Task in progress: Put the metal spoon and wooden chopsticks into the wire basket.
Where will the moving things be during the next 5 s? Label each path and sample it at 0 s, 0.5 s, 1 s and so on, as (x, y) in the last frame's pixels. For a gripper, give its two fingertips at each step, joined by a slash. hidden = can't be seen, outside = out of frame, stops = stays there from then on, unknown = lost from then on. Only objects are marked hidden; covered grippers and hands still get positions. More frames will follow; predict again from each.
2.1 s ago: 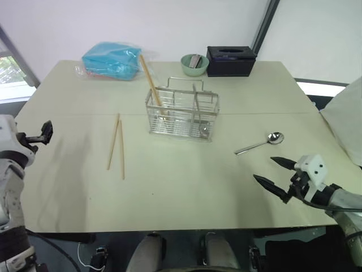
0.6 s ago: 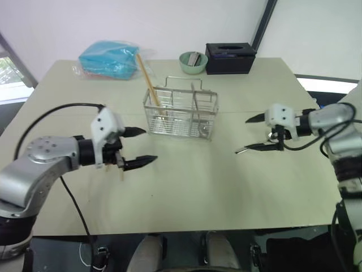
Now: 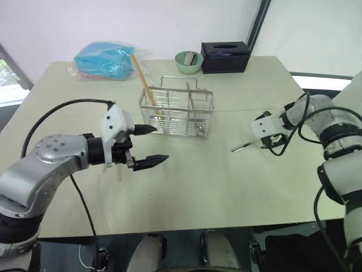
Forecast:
metal spoon: (256, 142) (254, 141) (251, 139) (250, 139) (241, 139) (220, 105) (199, 70) (195, 109) (196, 109) (200, 110) (200, 110)
left gripper: (169, 156)/(157, 129) (170, 151)/(157, 125) (170, 140)/(156, 114) (169, 132)/(154, 106) (166, 124)/(149, 99) (164, 114)/(147, 90) (162, 105)/(144, 81) (148, 96)/(128, 78) (110, 82)/(85, 85) (116, 125)/(93, 126) (126, 138)/(105, 138)
right gripper: (260, 147)/(255, 124) (254, 146)/(250, 128) (250, 143)/(248, 134) (246, 142)/(245, 138) (233, 141)/(233, 138) (214, 107)/(216, 104) (196, 73)/(199, 70) (199, 94)/(212, 83) (221, 119)/(229, 101) (212, 147)/(220, 130) (214, 147)/(224, 133)

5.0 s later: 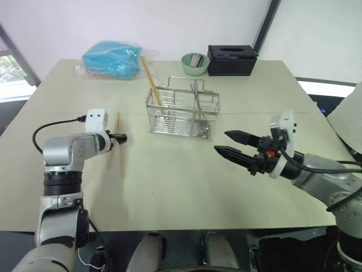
wooden chopstick: (114, 141) (113, 142) (113, 142) (112, 142) (110, 142) (111, 142) (112, 142) (112, 142) (110, 142) (110, 142) (124, 140)
wooden chopstick: (122, 150) (118, 150) (113, 150) (113, 150) (111, 151) (112, 150) (112, 150) (112, 150) (110, 150) (111, 150) (129, 148)
left gripper: (126, 138)/(105, 138) (122, 138)/(108, 138) (116, 138)/(110, 138) (118, 136)/(107, 136) (120, 133)/(100, 133) (113, 133)/(94, 133) (117, 136)/(98, 136) (118, 135)/(99, 135) (115, 129)/(96, 129) (106, 131)/(88, 131) (111, 136)/(92, 136)
right gripper: (214, 147)/(224, 133) (218, 144)/(230, 132) (220, 142)/(232, 130) (219, 139)/(231, 127) (217, 142)/(228, 129) (215, 150)/(226, 135) (216, 148)/(227, 133) (216, 142)/(227, 129) (212, 141)/(223, 128) stops

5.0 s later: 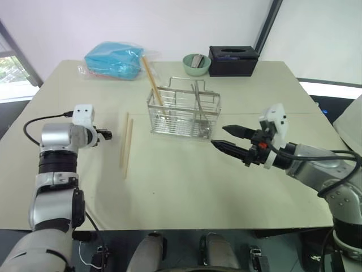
wooden chopstick: (124, 140) (128, 140) (131, 140) (131, 140) (120, 139) (117, 124) (136, 74) (163, 37) (166, 77) (154, 82) (154, 82)
wooden chopstick: (129, 148) (133, 149) (137, 149) stops
left gripper: (111, 136)/(92, 136) (120, 132)/(102, 132) (132, 128)/(114, 128) (134, 133)/(116, 133) (122, 135)/(119, 135) (118, 119)/(115, 119) (137, 66)/(134, 66) (165, 26)/(161, 26) (176, 56)/(165, 54) (163, 18)/(137, 18) (134, 64)/(107, 66)
right gripper: (210, 141)/(222, 128) (212, 143)/(224, 130) (214, 146)/(226, 133) (215, 146)/(228, 134) (215, 147)/(228, 135) (217, 144)/(230, 130) (223, 141)/(237, 127) (228, 138)/(244, 125) (231, 138)/(247, 125) (228, 136)/(243, 123) (222, 137)/(236, 125)

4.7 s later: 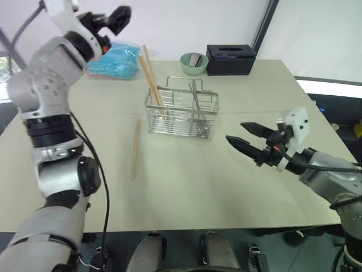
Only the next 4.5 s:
wooden chopstick: (137, 149) (137, 149) (137, 149) (140, 148) (119, 138) (75, 79) (111, 36) (155, 42) (162, 70) (162, 83)
left gripper: (129, 7)/(96, 12) (138, 102)/(114, 101) (145, 135)/(125, 133) (146, 141)/(136, 140) (120, 131)/(117, 131) (75, 74)/(71, 75) (109, 25)/(105, 27) (158, 37)/(152, 38) (167, 50)/(149, 51) (159, 42)/(133, 40)
right gripper: (225, 136)/(240, 124) (219, 138)/(234, 126) (218, 141)/(232, 129) (218, 147)/(232, 134) (217, 146)/(230, 131) (217, 134)/(231, 119) (222, 129)/(236, 115) (226, 130)/(241, 117) stops

